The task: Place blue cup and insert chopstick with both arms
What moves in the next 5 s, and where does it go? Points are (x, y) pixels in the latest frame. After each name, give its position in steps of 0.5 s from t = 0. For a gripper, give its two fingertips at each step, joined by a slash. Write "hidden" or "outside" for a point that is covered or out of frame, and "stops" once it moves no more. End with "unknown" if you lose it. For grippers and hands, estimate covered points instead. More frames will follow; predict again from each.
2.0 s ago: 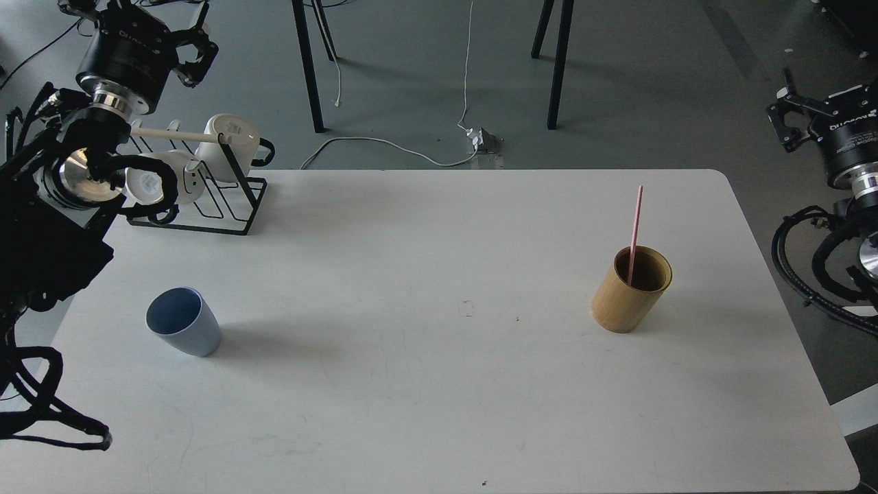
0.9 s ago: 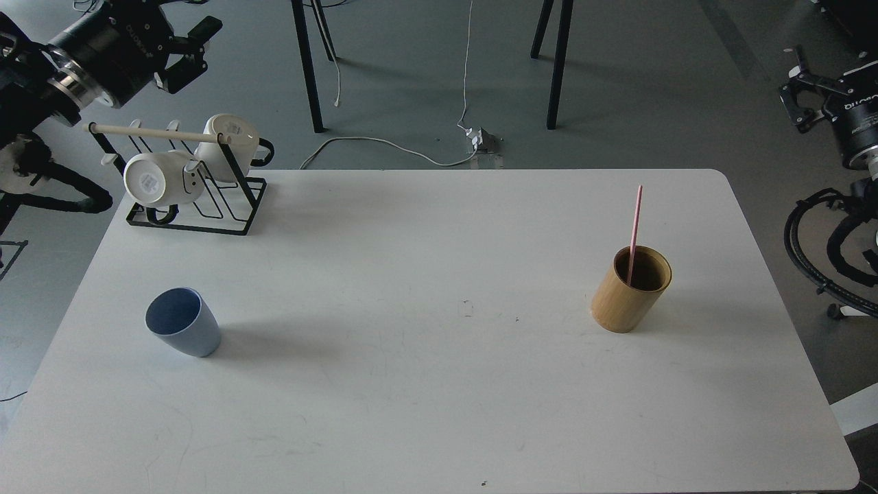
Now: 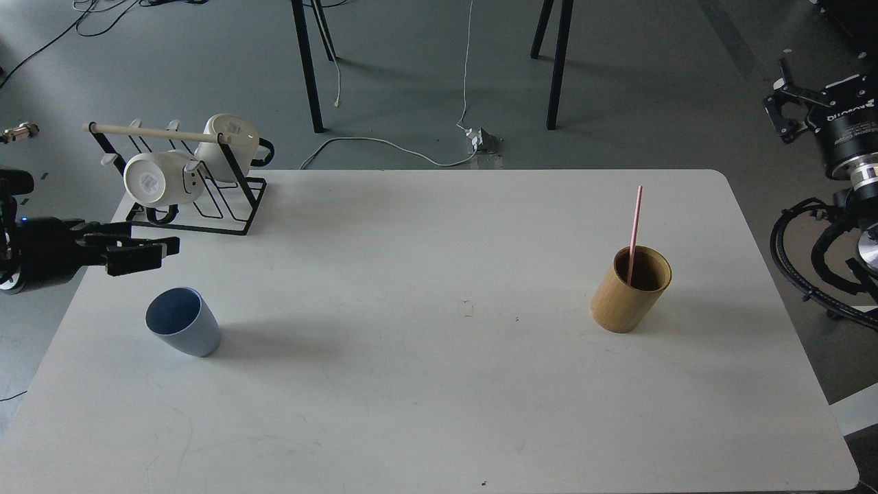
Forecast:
blue cup: (184, 322) (184, 322) (184, 322) (237, 254) (453, 258) (464, 313) (451, 314) (442, 316) stops
robot's left gripper: (171, 238)/(125, 224) (165, 295)/(129, 281) (162, 299)/(160, 298) (200, 239)/(200, 239) (432, 219)/(432, 219) (454, 284)/(453, 280) (439, 287)/(437, 283) (439, 287)/(429, 270) (447, 108)/(409, 114) outside outside/(235, 43)
robot's right gripper: (877, 23)/(793, 57) (877, 15)/(792, 49) outside/(811, 44) outside/(854, 17) outside outside/(827, 24) outside/(820, 43) outside/(818, 53) outside/(809, 44) outside/(750, 49) (659, 108)/(686, 132)

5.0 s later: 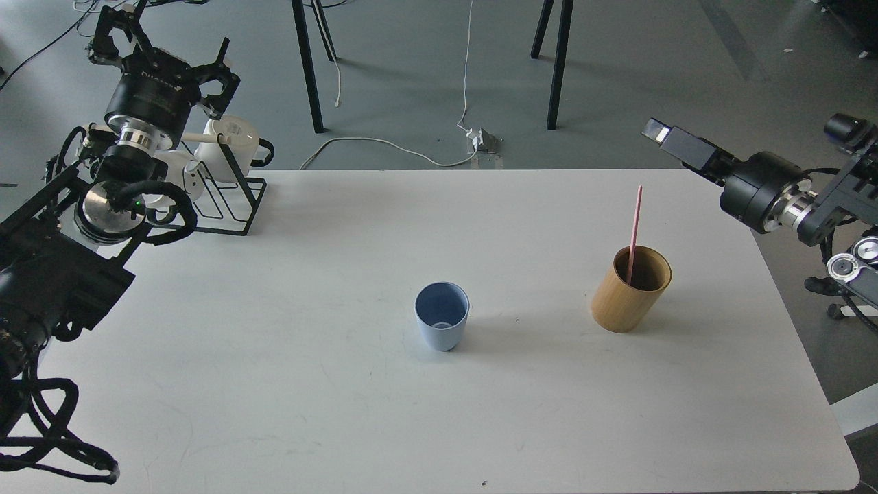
pink chopstick: (632, 255) (632, 255) (632, 255) (627, 254) (660, 167) (510, 166) (455, 226) (443, 245) (431, 276) stops
robot's left gripper: outside/(235, 44) (162, 2)/(232, 46) outside/(230, 42) outside/(219, 43) outside/(217, 42) outside/(207, 38) outside/(199, 36) stops
robot's right gripper: (656, 113)/(684, 135) (656, 212)/(685, 210) (613, 220)/(631, 217) (618, 225)/(620, 225) (652, 152)/(654, 151) (507, 120)/(508, 120) (444, 200)/(445, 200) (431, 211)/(435, 210) (423, 225)/(443, 217) (472, 27)/(506, 46) outside

